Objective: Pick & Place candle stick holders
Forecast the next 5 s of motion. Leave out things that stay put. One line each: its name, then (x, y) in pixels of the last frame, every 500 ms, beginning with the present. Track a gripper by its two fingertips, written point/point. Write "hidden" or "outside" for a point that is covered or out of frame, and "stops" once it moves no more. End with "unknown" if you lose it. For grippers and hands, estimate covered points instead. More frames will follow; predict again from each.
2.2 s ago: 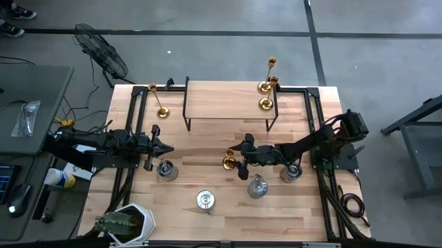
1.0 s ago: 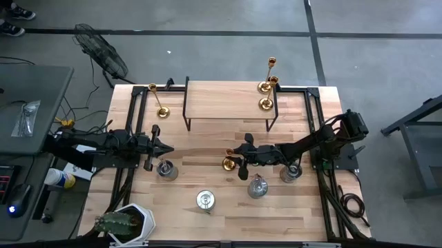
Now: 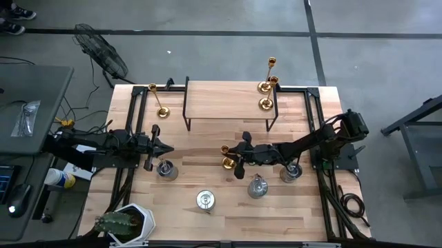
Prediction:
short gold candlestick holder: (227, 158) (226, 155) (226, 149) (229, 130) (228, 115) (223, 105) (224, 96) (228, 99) (236, 99) (242, 100) (245, 100)
robot's right gripper: (223, 153)/(223, 152) (223, 154)/(223, 152) (222, 145)/(223, 144) (229, 121)/(230, 120) (228, 106)/(230, 105) (218, 98)/(220, 97) (223, 89)/(225, 88) (227, 91)/(229, 90) (240, 92)/(242, 92) (243, 91)/(244, 91) (245, 91)/(247, 91)

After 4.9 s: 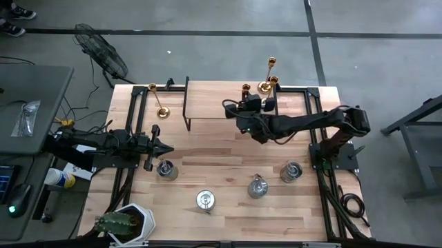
short gold candlestick holder: (244, 100) (248, 101) (250, 99) stops
robot's right gripper: (245, 91)/(246, 91) (249, 95)/(250, 94) (251, 90)/(253, 90) (252, 88)/(253, 88) (253, 87)/(254, 87) (252, 87)/(254, 87) (250, 88)/(252, 88) (248, 89)/(254, 88) (242, 94)/(254, 91) (240, 111)/(251, 104) (257, 129)/(266, 121)

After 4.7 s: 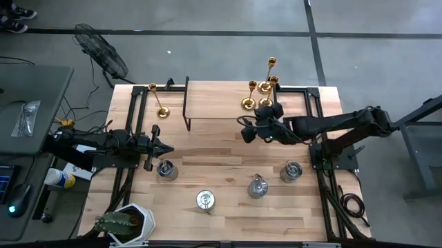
glass jar with silver lid: (291, 172) (291, 172) (291, 172) (291, 172) (291, 172) (291, 172) (285, 172) (270, 172) (248, 165) (232, 158) (227, 156)
robot's right gripper: (244, 118)/(254, 110) (269, 140)/(277, 131) (297, 156)/(306, 148) (303, 171)/(310, 163) (308, 177)/(314, 168) (306, 185)/(311, 175) (296, 183)/(298, 172) (276, 182)/(276, 171) (254, 173)/(255, 162) (236, 163)/(237, 151) (239, 161)/(240, 149)

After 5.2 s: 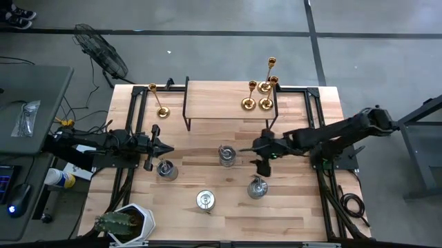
glass jar with silver lid: (258, 188) (258, 188) (258, 188) (254, 188) (249, 187) (232, 175) (217, 166) stops
robot's right gripper: (250, 162)/(251, 150) (279, 177)/(280, 165) (288, 190)/(286, 178) (278, 200)/(275, 188) (260, 197)/(258, 185) (238, 180)/(238, 168) (221, 172)/(222, 159) (228, 167)/(230, 155) (242, 162)/(247, 151) (258, 158)/(262, 148) (267, 154)/(269, 144)

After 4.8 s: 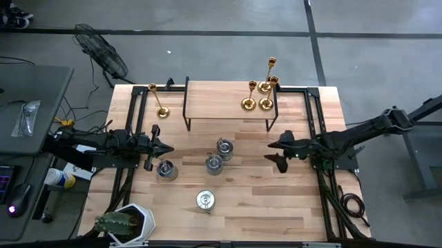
robot's left gripper: (174, 150)/(174, 150) (174, 150)/(174, 150) (174, 150)/(174, 150) (174, 150)/(174, 150) (174, 150)/(174, 150) (174, 150)/(174, 150) (174, 150)/(174, 150) (174, 150)/(174, 150) (173, 137)/(173, 137) (161, 114)/(166, 119) (147, 106)/(158, 110)
robot's right gripper: (264, 156)/(267, 147) (270, 153)/(271, 142) (275, 149)/(274, 144) (276, 151)/(276, 151) stops

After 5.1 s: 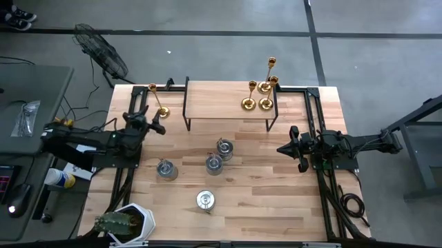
tall gold candlestick holder: (159, 103) (159, 103) (159, 103) (160, 103) (161, 103) (162, 103) (162, 100) (160, 91) (164, 80) (191, 73) (219, 66)
robot's left gripper: (148, 105)/(159, 109) (150, 96)/(161, 98) (157, 93)/(167, 94) (159, 93)/(164, 94) (160, 93)/(163, 94) (161, 93)/(162, 94) (160, 92)/(161, 92) (158, 80)/(159, 80) (159, 67)/(160, 67) (190, 54)/(191, 55) (222, 53)/(222, 54)

